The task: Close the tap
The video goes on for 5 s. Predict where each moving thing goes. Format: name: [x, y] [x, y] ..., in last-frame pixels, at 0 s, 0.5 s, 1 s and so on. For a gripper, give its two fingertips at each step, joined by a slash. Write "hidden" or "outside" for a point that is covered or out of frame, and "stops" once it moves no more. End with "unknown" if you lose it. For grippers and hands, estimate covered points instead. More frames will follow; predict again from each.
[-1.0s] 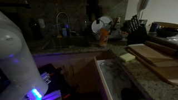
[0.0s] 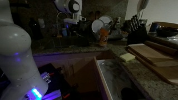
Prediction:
black robot gripper: [73, 37]/[81, 37] [70, 38]/[77, 39] [66, 40]/[73, 41] [67, 36]/[73, 38] [68, 32]/[74, 34] [69, 33]/[75, 34] [70, 33]/[75, 35] stops

